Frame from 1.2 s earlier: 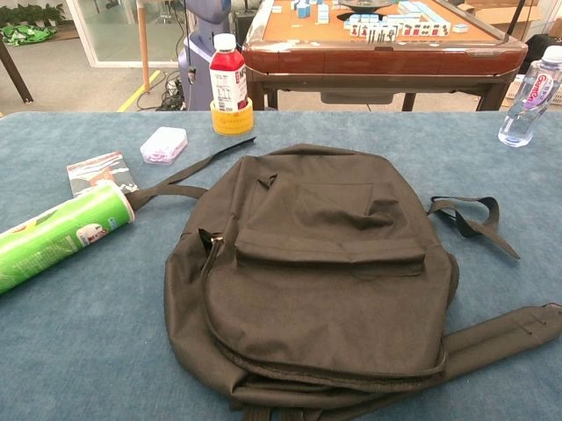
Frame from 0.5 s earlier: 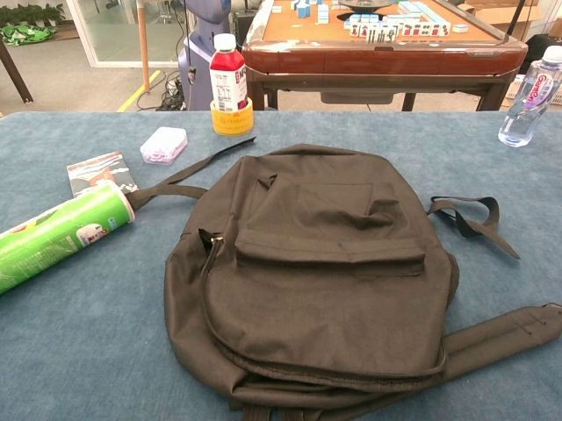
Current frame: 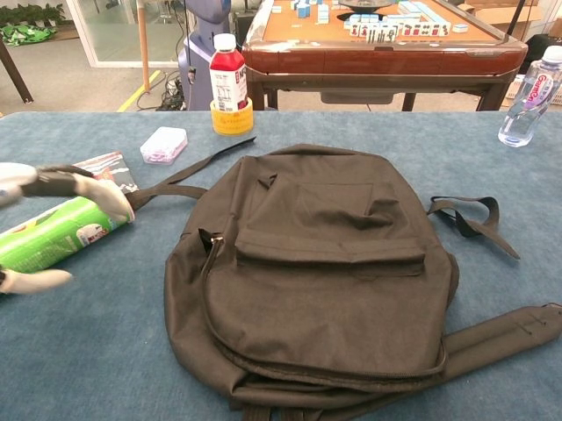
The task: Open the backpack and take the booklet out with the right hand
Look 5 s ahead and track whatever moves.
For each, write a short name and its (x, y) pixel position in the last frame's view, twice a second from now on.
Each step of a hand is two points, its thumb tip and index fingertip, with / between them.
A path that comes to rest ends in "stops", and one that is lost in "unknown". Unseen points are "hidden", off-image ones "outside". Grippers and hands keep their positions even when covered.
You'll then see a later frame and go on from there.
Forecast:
black backpack: (311, 279) (311, 279) (311, 279) (311, 279) (311, 278) (313, 273) (313, 269) (313, 266) stops
left robot hand: (71, 276)/(128, 219) (178, 337)/(241, 268) (225, 354)/(285, 288) (266, 339)/(313, 281) (280, 249)/(305, 237) (283, 164)/(293, 156) (278, 157)/(289, 150) (272, 155)/(283, 148) (267, 158)/(278, 150) (261, 160)/(272, 152) (256, 160)/(268, 151)
right robot hand: outside outside outside outside outside outside (479, 301)/(434, 285) (402, 317)/(371, 303) (389, 336)/(358, 319) (376, 345)/(341, 314) (350, 341)/(311, 304)

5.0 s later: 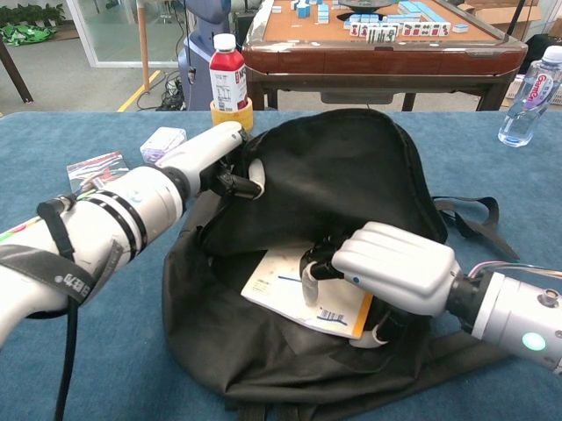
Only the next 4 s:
black backpack: (309, 265) (301, 260) (296, 257) (295, 255) (295, 258) (295, 265) (295, 270) stops
white and yellow booklet: (317, 276) (309, 270) (300, 259) (298, 246) (315, 202) (409, 92) (453, 57) (395, 128) (369, 164)
left robot hand: (256, 160)/(268, 151) (250, 153)/(263, 145) (245, 152)/(257, 144) (239, 152)/(252, 144) (233, 160)/(245, 153) (229, 177)/(241, 167) (246, 198)/(256, 167) (262, 201)/(265, 146) (241, 182)/(242, 134)
right robot hand: (350, 341)/(311, 304) (333, 336)/(297, 296) (308, 302)/(286, 278) (302, 267)/(296, 260) (328, 178)/(320, 166) outside outside (415, 81)/(399, 40) (398, 116)/(360, 35)

